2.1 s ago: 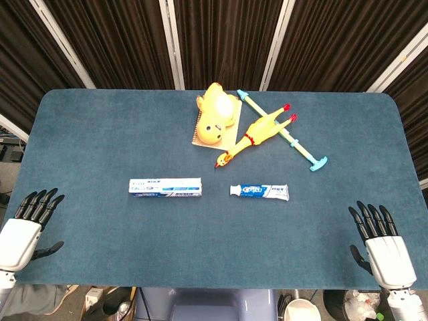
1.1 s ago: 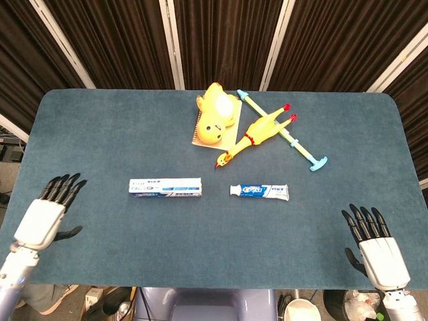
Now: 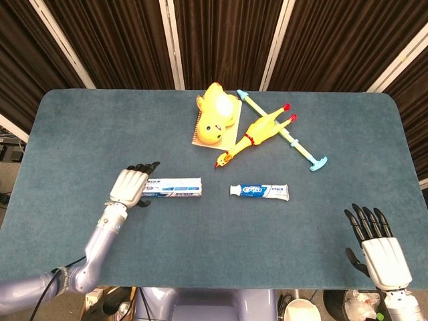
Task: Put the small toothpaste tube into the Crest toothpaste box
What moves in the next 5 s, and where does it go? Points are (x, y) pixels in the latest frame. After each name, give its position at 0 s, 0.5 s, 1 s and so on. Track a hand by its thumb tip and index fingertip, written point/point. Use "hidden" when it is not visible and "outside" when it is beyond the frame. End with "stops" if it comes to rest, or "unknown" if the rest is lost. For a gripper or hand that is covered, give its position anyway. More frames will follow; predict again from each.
Crest toothpaste box: (165, 187) (166, 190) (164, 185) (160, 179) (148, 173) (144, 177) (144, 176) (145, 177) (154, 183) (175, 178) (184, 172)
blue and white toothpaste tube: (259, 191) (259, 191) (259, 191) (259, 191) (259, 191) (259, 191) (260, 192) (260, 192) (259, 187) (282, 157) (285, 137)
left robot hand: (150, 202)/(159, 162) (158, 201)/(168, 173) (158, 195)/(163, 173) (151, 190)/(157, 167) (138, 185)/(142, 162) (135, 189)/(138, 165) (135, 188)/(138, 164) (137, 189)/(140, 165) (147, 195)/(150, 171) (170, 189)/(172, 166) (179, 182)/(182, 160)
right robot hand: (347, 249)/(345, 210) (348, 248)/(347, 209) (349, 242)/(348, 203) (351, 231)/(348, 193) (306, 219)/(294, 183) (282, 211)/(271, 181) (278, 202)/(270, 180) (279, 198)/(273, 181) (279, 191)/(273, 173) (295, 163)/(291, 145) (301, 144)/(297, 124)

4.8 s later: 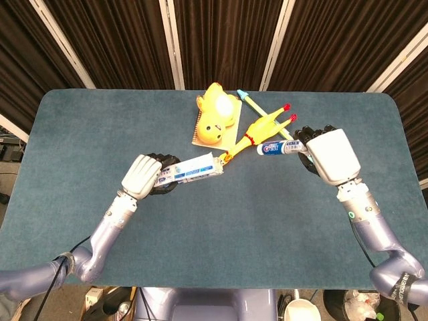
Crest toothpaste box: (182, 173) (187, 171) (189, 165) (191, 164) (198, 166) (204, 169) (209, 171) (211, 171) (216, 173) (226, 170) (236, 168)
blue and white toothpaste tube: (284, 147) (286, 123) (284, 135) (280, 139) (272, 144) (268, 146) (265, 150) (262, 152) (261, 152) (257, 157) (257, 162)
left robot hand: (177, 183)/(179, 161) (183, 180)/(186, 159) (185, 175)/(186, 153) (187, 174)/(188, 153) (195, 176)/(196, 155) (201, 179)/(202, 157) (206, 181)/(208, 159) (212, 181)/(213, 158) (219, 183)/(219, 159) (230, 181)/(230, 156) (238, 180)/(240, 153)
right robot hand: (300, 153)/(296, 134) (303, 129)/(298, 109) (302, 137)/(298, 118) (301, 139)/(296, 120) (292, 142)/(287, 124) (288, 143)/(283, 125) (286, 146)/(281, 128) (284, 149)/(279, 131) (282, 149)/(277, 131) (277, 157)/(271, 138) (275, 163)/(268, 140)

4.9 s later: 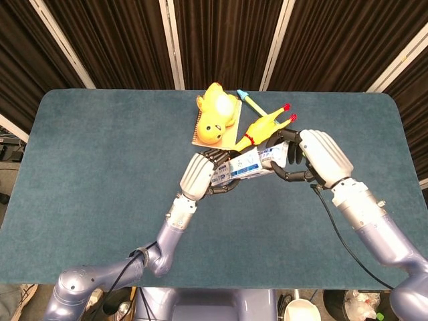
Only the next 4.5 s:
Crest toothpaste box: (234, 169) (243, 168) (237, 166) (194, 164) (158, 162) (155, 163) (167, 172) (180, 188) (177, 195) (176, 196)
blue and white toothpaste tube: (254, 161) (269, 163) (262, 162) (215, 158) (178, 155) hidden hidden hidden hidden hidden
left robot hand: (239, 180)/(239, 153) (237, 179)/(240, 154) (229, 178)/(230, 151) (191, 179)/(184, 151) (157, 179)/(145, 151) (150, 180)/(139, 154) (160, 187)/(155, 162) (172, 198)/(175, 177) (168, 208)/(173, 178) (139, 207)/(142, 168)
right robot hand: (273, 162)/(267, 145) (283, 165)/(273, 118) (285, 162)/(280, 109) (309, 150)/(314, 100) (327, 142)/(340, 93) (323, 145)/(335, 95) (320, 147)/(332, 98) (314, 151)/(324, 101) (311, 159)/(321, 108) (324, 187)/(325, 141)

